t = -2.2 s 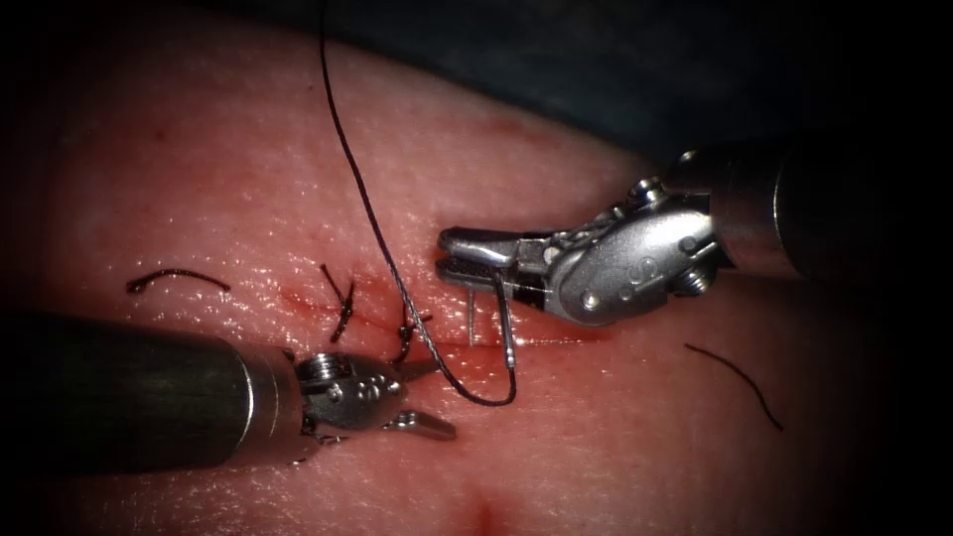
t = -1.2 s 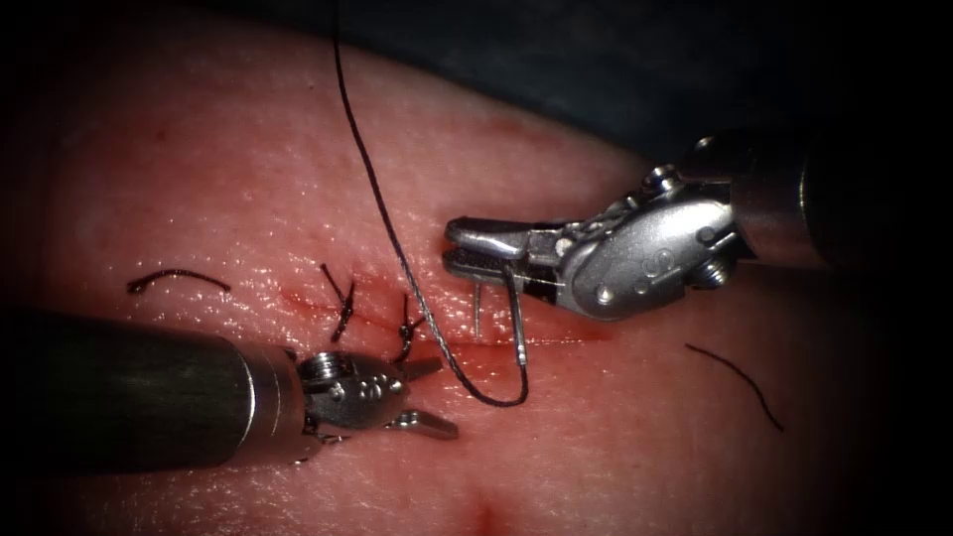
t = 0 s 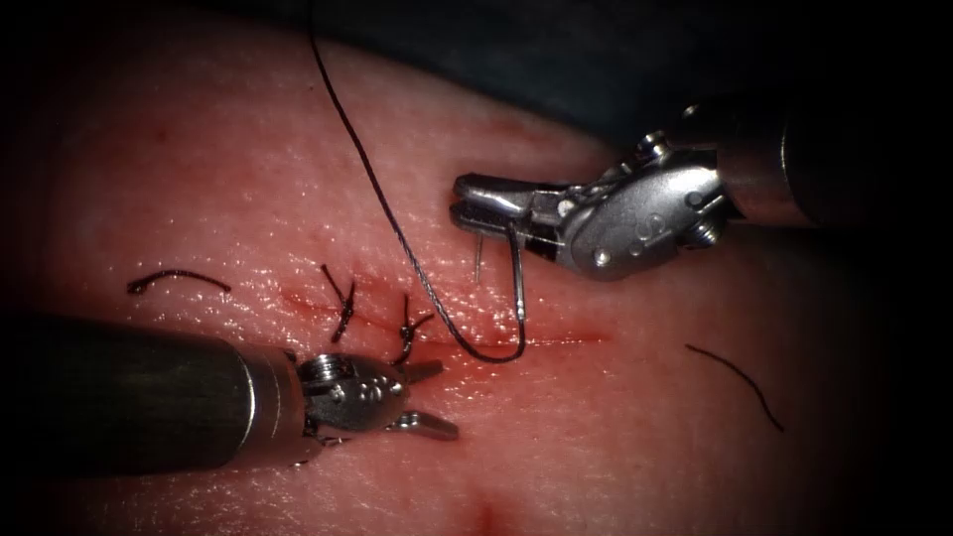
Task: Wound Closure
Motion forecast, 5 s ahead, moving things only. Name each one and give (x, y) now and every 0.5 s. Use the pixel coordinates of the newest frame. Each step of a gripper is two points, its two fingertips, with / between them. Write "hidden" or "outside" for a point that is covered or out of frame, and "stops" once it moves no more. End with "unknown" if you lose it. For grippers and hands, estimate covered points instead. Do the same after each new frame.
curved metal suture needle: (502, 264) (494, 270) (486, 276) (479, 302) (480, 344) (481, 366) (481, 365) (488, 331) (489, 312) (484, 300) (471, 293)
long black suture thread: (393, 217) (381, 221) (368, 225) (356, 242) (371, 262) (390, 268) (400, 264) (417, 241) (433, 221) (440, 196) (427, 166)
left gripper: (442, 366)/(459, 433) (441, 368)/(457, 433) (440, 370)/(456, 433) (439, 371)/(455, 433) (438, 372)/(453, 433) (437, 374)/(452, 435) (442, 382)/(454, 430) (458, 403)/(460, 415) (452, 410)/(454, 423) stops
right gripper: (454, 185)/(451, 213) (446, 191)/(442, 218) (438, 197)/(434, 224) (432, 224)/(428, 248) (438, 274)/(433, 294) (441, 302)/(437, 321) (441, 301)/(437, 321) (449, 266)/(444, 289) (447, 249)/(444, 274) (445, 233)/(441, 261) (433, 223)/(430, 252)

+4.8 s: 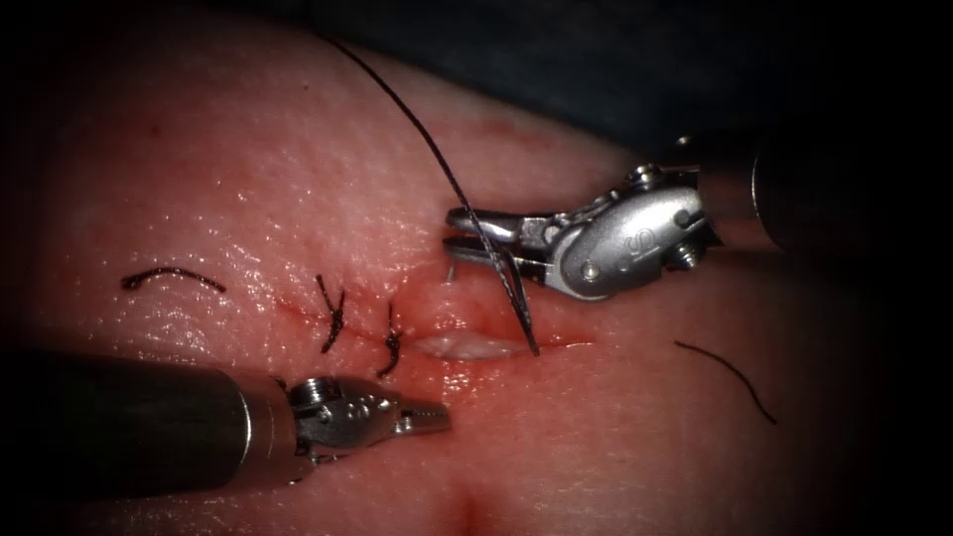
curved metal suture needle: (482, 287) (458, 298) (445, 300) (431, 318) (433, 342) (435, 343) (436, 344) (438, 345) (438, 336) (437, 347) (432, 376)
long black suture thread: (447, 171) (405, 152) (386, 112) (361, 101) (384, 98) (374, 106) (364, 114) (354, 122) (372, 101) (383, 95) (422, 105)
left gripper: (448, 411)/(450, 424) (444, 413)/(446, 426) (439, 413)/(441, 428) (432, 410)/(437, 433) (427, 406)/(432, 436) (424, 406)/(429, 435) (421, 405)/(427, 434) stops
right gripper: (447, 217)/(444, 246) (417, 222)/(414, 252) (401, 205)/(397, 232) (382, 232)/(378, 256) (396, 262)/(393, 283) (403, 238)/(400, 281) (410, 213)/(406, 279) (417, 189)/(412, 277) (402, 209)/(399, 255) (399, 230)/(394, 257) (418, 266)/(414, 290)

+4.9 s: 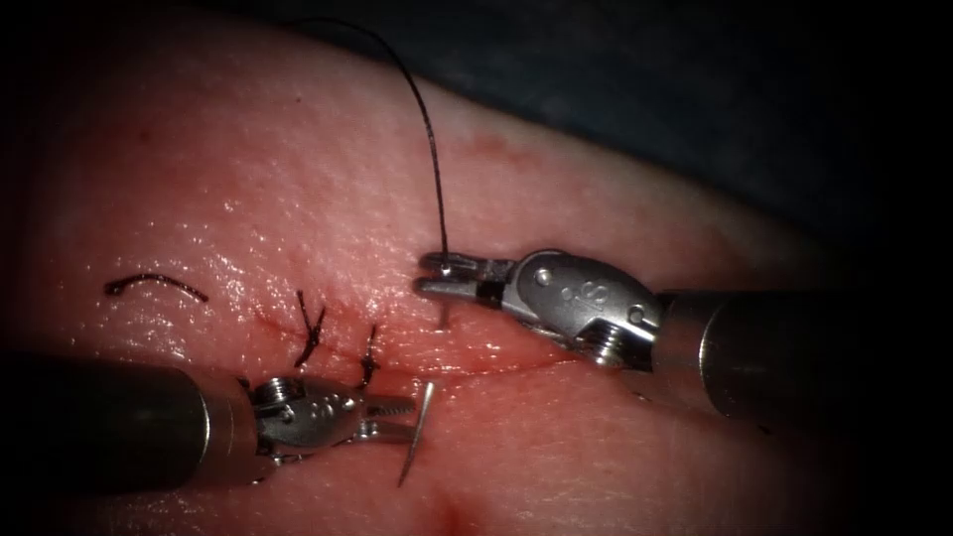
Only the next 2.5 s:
curved metal suture needle: (433, 372) (426, 393) (427, 405) (426, 387) (426, 376) (426, 374)
long black suture thread: (420, 101) (432, 118) (432, 127) (431, 122) (429, 117) (426, 115)
right gripper: (420, 261)/(415, 286) (411, 289)/(407, 308) (411, 305)/(405, 323) (424, 288)/(418, 337) (446, 263)/(441, 331) (466, 243)/(465, 310)

